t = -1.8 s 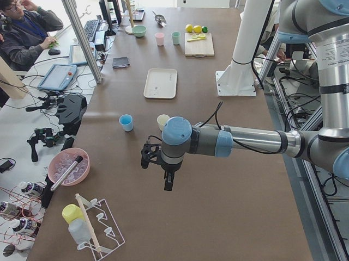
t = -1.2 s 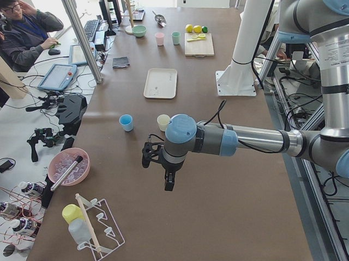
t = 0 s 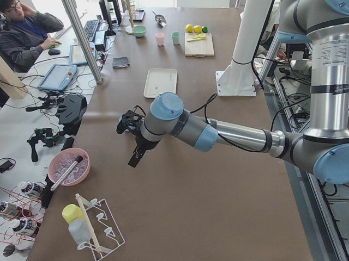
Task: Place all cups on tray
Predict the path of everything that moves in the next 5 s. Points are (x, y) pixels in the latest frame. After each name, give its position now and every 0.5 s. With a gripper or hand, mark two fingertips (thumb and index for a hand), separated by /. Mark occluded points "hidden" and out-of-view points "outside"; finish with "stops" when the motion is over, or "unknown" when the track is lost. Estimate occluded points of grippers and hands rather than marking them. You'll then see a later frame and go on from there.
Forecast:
blue cup: (127, 123) (127, 123) (127, 123) (127, 123) (127, 123) (127, 121) (127, 119) (138, 96) (145, 88) (148, 87) (151, 86)
robot's left gripper: (130, 159)/(141, 142) (123, 129)/(135, 115) (121, 124)/(130, 112) (116, 128)/(124, 116) (117, 131)/(124, 121) (121, 131)/(125, 124) (123, 119)/(123, 118) (138, 96)/(138, 95) (148, 87)/(149, 87) (150, 89)/(150, 89) (147, 87)/(150, 81)
robot's right gripper: (174, 0)/outside (166, 2)/outside (163, 8)/(162, 4) (162, 10)/(162, 5) stops

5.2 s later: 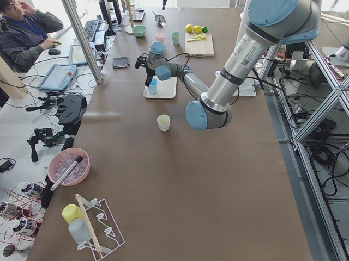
green cup: (176, 38) (176, 38) (176, 38) (176, 38) (175, 38) (174, 42) (171, 52) (167, 62) (167, 66) (167, 67) (168, 69)
robot's left gripper: (145, 87)/(149, 79) (137, 100)/(144, 89) (134, 105)/(143, 94) (134, 105)/(142, 94) (135, 105)/(143, 94) (135, 105)/(143, 94) (135, 106)/(143, 95) (135, 107)/(143, 96) (136, 107)/(144, 96) (138, 108)/(145, 96) (146, 118)/(152, 107)
robot's right gripper: (163, 13)/(164, 10) (172, 22)/(173, 17) (174, 31)/(175, 25) (175, 36)/(175, 31) (176, 36)/(176, 34) (172, 36)/(172, 36) (167, 43)/(167, 43) (167, 58)/(167, 58) (168, 64)/(168, 63) (164, 64)/(167, 59) (159, 47)/(163, 41)

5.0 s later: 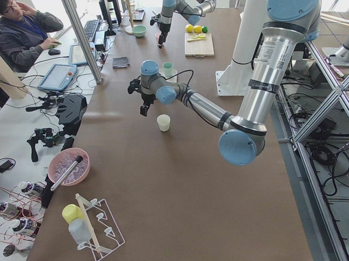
cream cup: (164, 122) (164, 122) (163, 119) (162, 116) (161, 113) (163, 104) (166, 96) (168, 87) stops
robot's left gripper: (146, 119)/(153, 107) (154, 129)/(161, 118) (158, 132)/(163, 123) (161, 124)/(161, 124) (156, 106)/(157, 106) (164, 92)/(164, 91) (166, 89)/(166, 89) (160, 90)/(163, 83) (147, 87)/(153, 78) (141, 88)/(149, 79) (140, 88)/(148, 80)
robot's right gripper: (159, 46)/(162, 40) (158, 27)/(159, 22) (158, 21)/(159, 15) (159, 19)/(159, 13) (160, 17)/(159, 12) stops

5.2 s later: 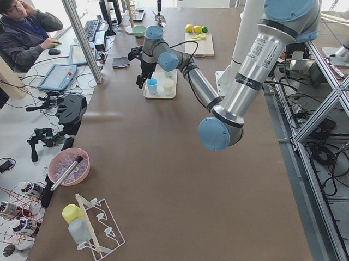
hand on the left: (23, 9)/(18, 2) (23, 10)/(18, 2) (23, 10)/(18, 2) (23, 10)/(18, 2) (23, 10)/(18, 3) (23, 8)/(18, 2) (22, 7)/(18, 1) (23, 6)/(19, 1) (25, 4)/(21, 1) stops
robot's left gripper: (141, 89)/(149, 81) (142, 94)/(150, 85) (144, 94)/(151, 84) (144, 93)/(151, 83) (144, 92)/(151, 83) (145, 93)/(151, 83) (145, 93)/(151, 83) (146, 93)/(152, 84) (147, 93)/(153, 83) (148, 96)/(154, 86) (147, 112)/(154, 101)
robot's right gripper: (158, 18)/(158, 12) (156, 24)/(156, 19) (157, 32)/(157, 26) (159, 37)/(159, 32) (160, 38)/(160, 36) (155, 41)/(155, 41) (156, 55)/(156, 55) (158, 65)/(158, 64) (154, 65)/(154, 65) (149, 63)/(154, 58) (149, 39)/(152, 33)

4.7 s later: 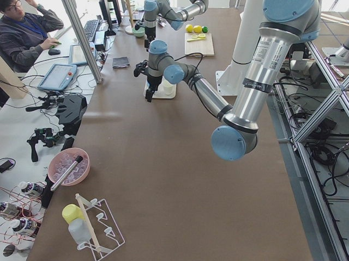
hand on the left: (27, 2)/(23, 0) (26, 7)/(22, 2) stops
robot's left gripper: (149, 101)/(155, 90) (146, 127)/(154, 115) (155, 166)/(164, 150) (169, 191)/(174, 171) (171, 198)/(175, 177) stops
robot's right gripper: (148, 54)/(152, 48) (153, 25)/(154, 19) (167, 8)/(166, 2) (176, 5)/outside (177, 5)/outside stops

